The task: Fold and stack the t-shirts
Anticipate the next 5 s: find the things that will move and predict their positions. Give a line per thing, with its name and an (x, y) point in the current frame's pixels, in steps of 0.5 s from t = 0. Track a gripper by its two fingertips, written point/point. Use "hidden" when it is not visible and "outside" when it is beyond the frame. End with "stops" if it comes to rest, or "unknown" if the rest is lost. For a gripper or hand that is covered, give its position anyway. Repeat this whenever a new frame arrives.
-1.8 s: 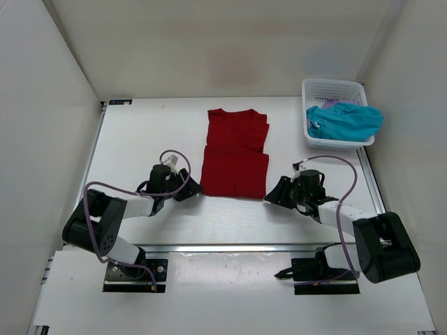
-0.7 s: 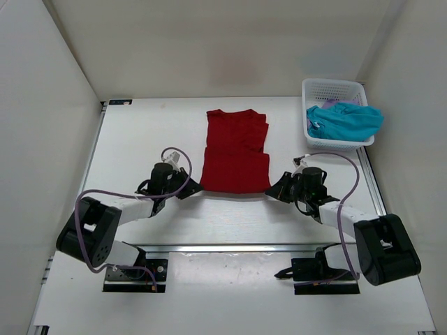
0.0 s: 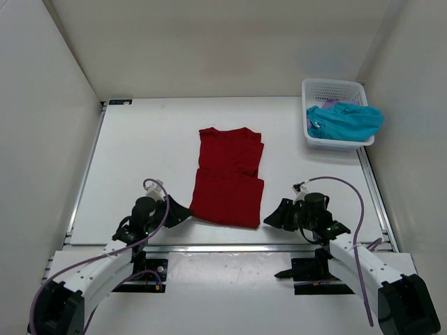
red t-shirt: (229, 178) (229, 178) (229, 176) (230, 171) (231, 158) (229, 149) (228, 149) (231, 147) (186, 134) (148, 123) (129, 118)
robot's left gripper: (189, 213)/(193, 212) (188, 215)/(202, 210) (195, 220)/(195, 220) (199, 185)/(199, 185) (198, 142)/(198, 142) (197, 134)/(199, 132) (176, 144)/(190, 135) (208, 152)/(208, 152) (179, 126)/(179, 126) (125, 145)/(125, 145) (118, 139)/(118, 123)
robot's right gripper: (264, 222)/(271, 223) (253, 225)/(261, 226) (253, 229)/(255, 229) (258, 192)/(259, 192) (269, 147)/(270, 148) (258, 127)/(260, 128) (252, 122)/(264, 126) (245, 144)/(255, 147) (234, 175)/(242, 176) (227, 191)/(234, 191) (234, 192)/(241, 192)

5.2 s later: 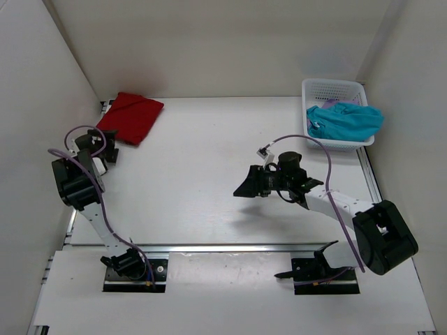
teal t-shirt: (344, 122) (344, 122) (344, 122) (344, 122) (343, 122) (340, 121) (334, 103) (244, 115) (227, 175) (228, 191) (228, 191)
robot's left gripper: (117, 148)/(117, 131) (171, 141)/(176, 136) (222, 203)/(231, 204) (211, 197)/(219, 198) (209, 198)/(217, 199) (208, 198)/(216, 198) (213, 186)/(220, 186) (185, 164)/(191, 161) (169, 169)/(177, 164) (171, 199)/(181, 195) (171, 203)/(181, 199)
robot's right gripper: (233, 194)/(242, 193) (240, 138)/(241, 138) (341, 111)/(356, 116) (347, 112)/(364, 115) (341, 114)/(356, 116) (346, 112)/(348, 113) (346, 68)/(349, 69) (257, 50)/(259, 49) (269, 144)/(276, 149) (223, 186)/(224, 185) (201, 201)/(208, 196)

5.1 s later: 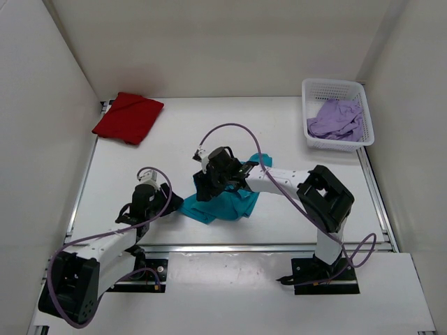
teal t-shirt: (228, 191) (228, 191) (227, 162) (226, 134) (232, 124) (232, 136) (228, 164) (216, 159) stops
robot's left gripper: (173, 203)/(182, 200) (178, 203)/(180, 202) (181, 198)/(181, 198) (167, 120)/(167, 120) (125, 102)/(125, 102) (125, 90)/(125, 90) (171, 107)/(171, 106) (157, 124)/(168, 117) (129, 167)/(135, 160) (128, 169)/(132, 161) (134, 164)/(134, 164)
robot's right gripper: (197, 200)/(205, 194) (194, 206)/(200, 200) (202, 199)/(203, 197) (263, 94)/(264, 94) (307, 58)/(309, 57) (314, 24)/(316, 24) (270, 95)/(274, 96) (254, 69)/(255, 69) (233, 155)/(235, 155) (248, 209)/(251, 208) (262, 205)/(273, 207)

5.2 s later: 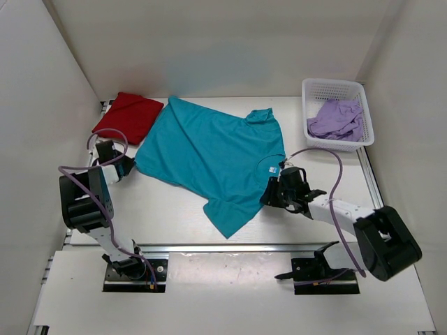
teal t-shirt: (217, 159) (221, 154) (228, 153) (229, 155) (230, 156) (234, 142) (242, 119) (238, 118) (227, 100) (227, 126) (228, 151)
robot's left gripper: (134, 162)/(134, 162) (144, 174)/(144, 174) (162, 182)/(162, 182) (171, 190)/(171, 190) (171, 190)/(171, 190) (171, 138)/(171, 138) (113, 65)/(113, 65) (154, 100)/(154, 100) (144, 50)/(144, 50) (139, 81)/(139, 81) (152, 174)/(152, 174)
robot's right gripper: (261, 200)/(267, 201) (281, 170)/(284, 172) (269, 194)/(280, 196) (282, 215)/(295, 218) (286, 214)/(288, 215) (296, 146)/(299, 146) (343, 44)/(347, 44) (298, 56)/(301, 56) (314, 28)/(316, 28) (315, 73)/(317, 73) (292, 184)/(294, 184)

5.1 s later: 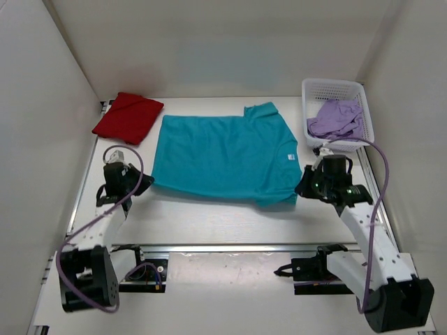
teal t-shirt: (228, 156) (228, 164) (228, 165) (227, 161) (227, 158) (226, 159) (227, 162) (230, 164) stops
robot's left gripper: (152, 178)/(152, 178) (155, 184)/(155, 184) (153, 178)/(153, 178) (154, 174)/(154, 174) (163, 171)/(166, 168) (175, 180)/(177, 177) (165, 192)/(168, 187) (195, 175)/(199, 173) (205, 189)/(208, 188) stops
robot's right gripper: (294, 189)/(296, 190) (298, 192)/(300, 193) (291, 162)/(292, 163) (290, 152)/(292, 153) (290, 165)/(291, 165) (293, 183)/(297, 185) (298, 196)/(301, 198) (271, 172)/(273, 173) (266, 181)/(267, 181) (262, 170)/(263, 171) (253, 150)/(255, 150)

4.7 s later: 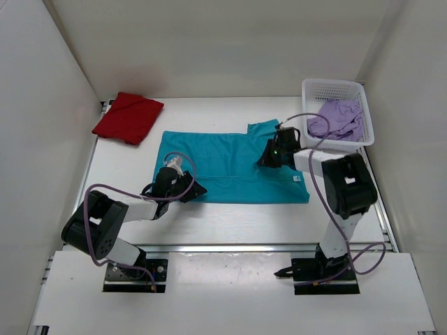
teal t-shirt: (232, 165) (231, 167) (228, 175) (227, 177) (227, 177) (227, 177) (226, 176) (225, 173) stops
robot's left gripper: (202, 191)/(206, 190) (204, 188)/(208, 187) (191, 201)/(195, 199) (184, 189)/(188, 187) (184, 175)/(188, 173) (188, 180)/(192, 177) (187, 179)/(191, 176) (184, 178)/(188, 175) (163, 140)/(168, 135) (149, 145)/(157, 138) (152, 145)/(154, 143)
robot's right gripper: (257, 162)/(259, 163) (257, 171)/(259, 171) (254, 192)/(256, 192) (249, 179)/(251, 179) (240, 168)/(242, 168) (261, 185)/(262, 185) (250, 181)/(251, 181) (240, 170)/(242, 170) (245, 146)/(249, 146) (251, 132)/(255, 133) (259, 119)/(266, 121)

